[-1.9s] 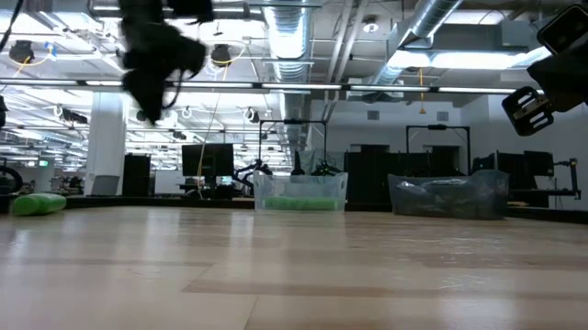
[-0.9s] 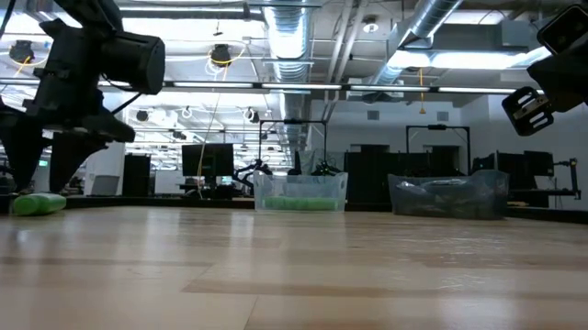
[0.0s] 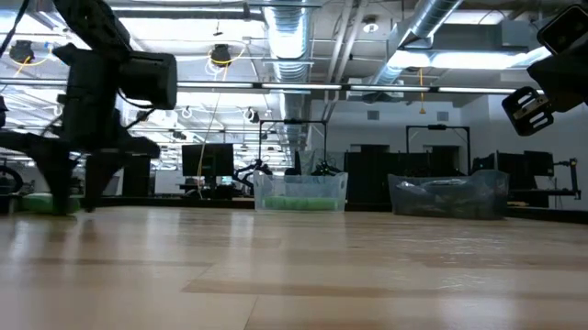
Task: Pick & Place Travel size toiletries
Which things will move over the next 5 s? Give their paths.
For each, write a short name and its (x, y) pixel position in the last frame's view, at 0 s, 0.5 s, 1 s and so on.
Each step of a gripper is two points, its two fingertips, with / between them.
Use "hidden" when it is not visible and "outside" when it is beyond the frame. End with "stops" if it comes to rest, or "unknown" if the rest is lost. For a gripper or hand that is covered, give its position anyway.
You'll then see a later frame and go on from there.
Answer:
green toiletry bottle: (49, 204) (49, 204) (50, 204) (50, 204) (42, 204) (40, 204) (41, 204) (50, 203) (80, 197) (176, 151) (268, 126)
robot's left gripper: (63, 210)/(87, 211) (128, 194)/(139, 187) (103, 197)/(99, 194) (70, 201)/(93, 203) (49, 186)/(72, 189) (60, 185)/(86, 191) (50, 196)/(75, 203) (43, 212)/(68, 216) (54, 214)/(70, 215) (186, 167)/(201, 159) (265, 119)/(275, 109)

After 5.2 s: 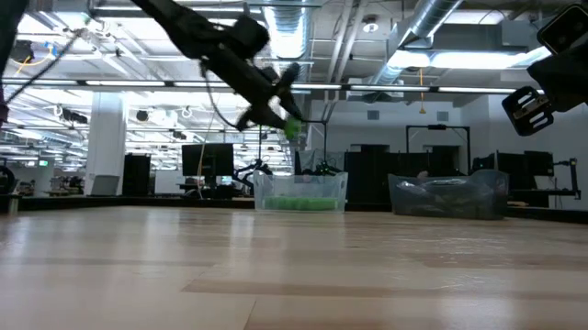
green toiletry bottle: (292, 128) (315, 160) (324, 190) (326, 197) stops
robot's left gripper: (291, 127)/(302, 119) (314, 163)/(325, 156) (311, 137)/(328, 123) outside (167, 39)/(167, 39) (169, 81)/(169, 81) (169, 72)/(169, 72) (160, 63)/(160, 63) (162, 78)/(162, 78) stops

